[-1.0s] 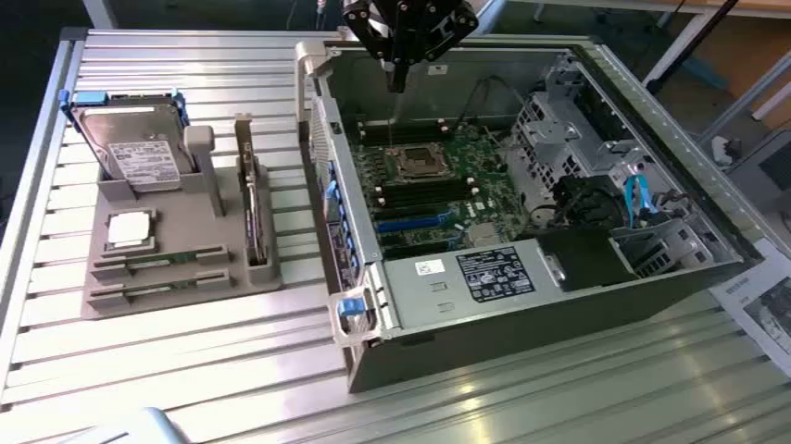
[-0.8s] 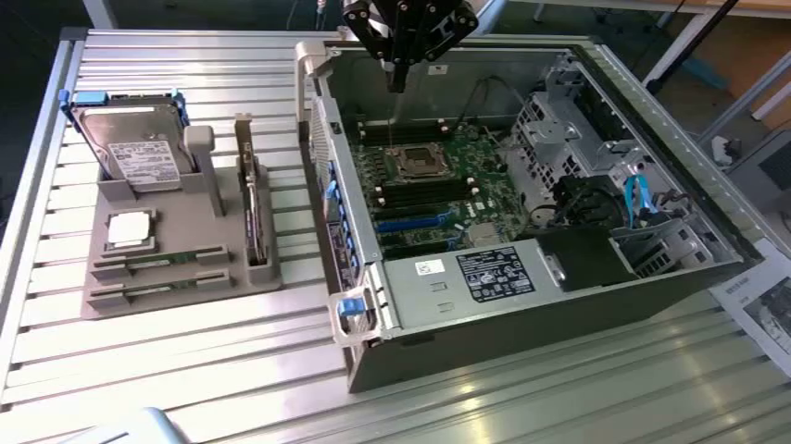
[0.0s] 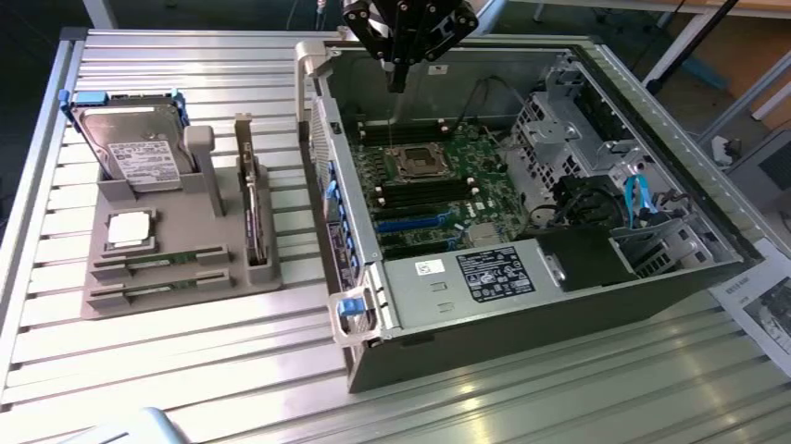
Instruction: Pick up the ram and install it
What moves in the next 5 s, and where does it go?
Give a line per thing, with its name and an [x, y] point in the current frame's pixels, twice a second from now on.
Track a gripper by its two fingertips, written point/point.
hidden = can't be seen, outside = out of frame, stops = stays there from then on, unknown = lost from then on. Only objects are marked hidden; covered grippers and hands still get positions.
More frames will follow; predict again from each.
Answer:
gripper: [369, 137]/[369, 137] [369, 137]/[369, 137] [364, 137]/[364, 137] [354, 137]/[354, 137] [338, 136]/[338, 136] [325, 136]/[325, 136] [313, 135]/[313, 135] [298, 135]/[298, 135] [280, 134]/[280, 134] [266, 134]/[266, 134] [248, 133]/[248, 133]

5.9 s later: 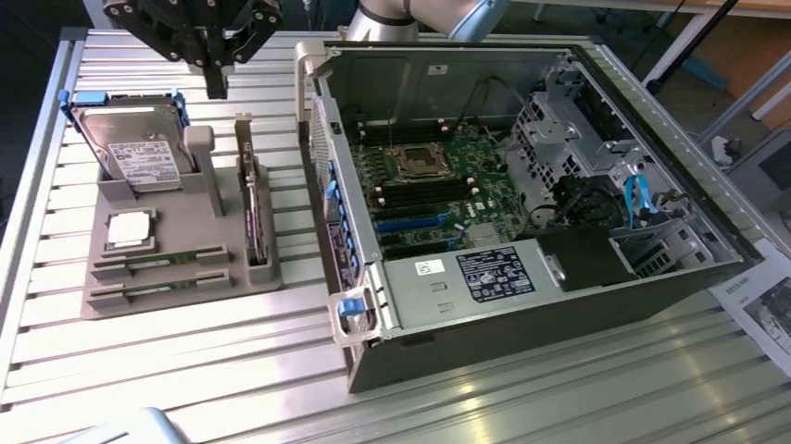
gripper: [200, 131]/[200, 131] [179, 131]/[179, 131] [159, 130]/[159, 130] [141, 129]/[141, 129] [128, 129]/[128, 129] [128, 129]/[127, 129] [127, 130]/[127, 130] [122, 136]/[122, 136] [117, 142]/[117, 142] [112, 149]/[112, 149] [111, 151]/[111, 151]

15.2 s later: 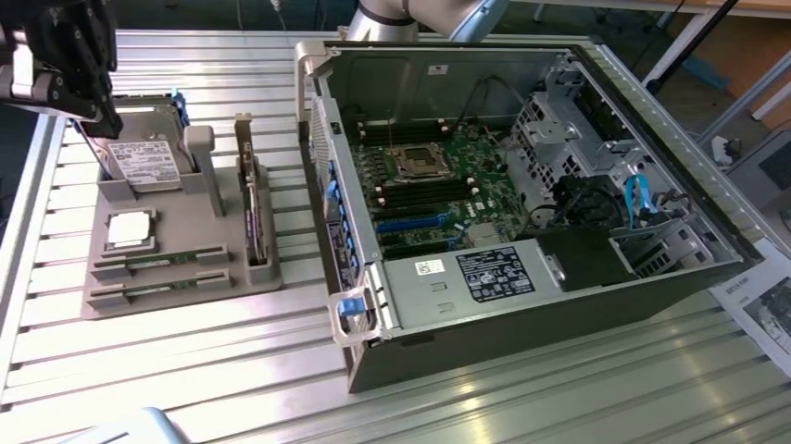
gripper: [97, 153]/[97, 153] [97, 153]/[97, 153] [97, 153]/[97, 153] [97, 153]/[97, 153] [98, 155]/[98, 155] [98, 156]/[98, 156] [98, 158]/[98, 158] [98, 161]/[98, 161] [99, 166]/[99, 166] [100, 172]/[100, 172] [102, 178]/[102, 179]

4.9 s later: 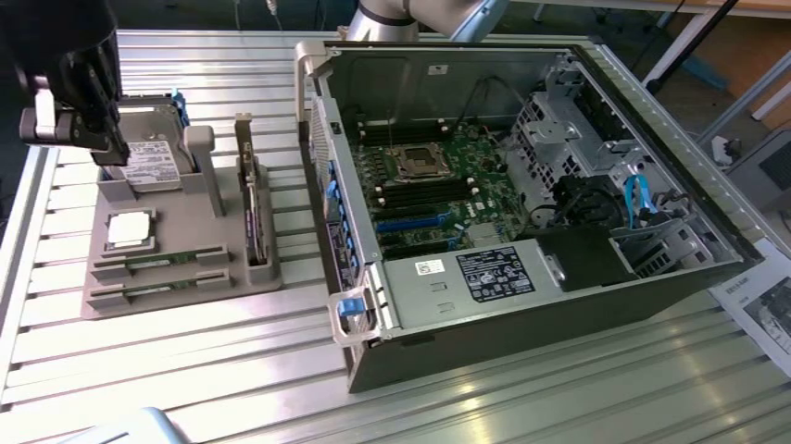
gripper: [101, 177]/[101, 177] [104, 185]/[104, 185] [105, 188]/[105, 188] [106, 188]/[105, 189] [109, 184]/[101, 193] [109, 185]/[102, 194] [111, 190]/[103, 200] [114, 203]/[106, 212] [117, 213]/[109, 223] [118, 221]/[111, 231] [121, 232]/[114, 242]

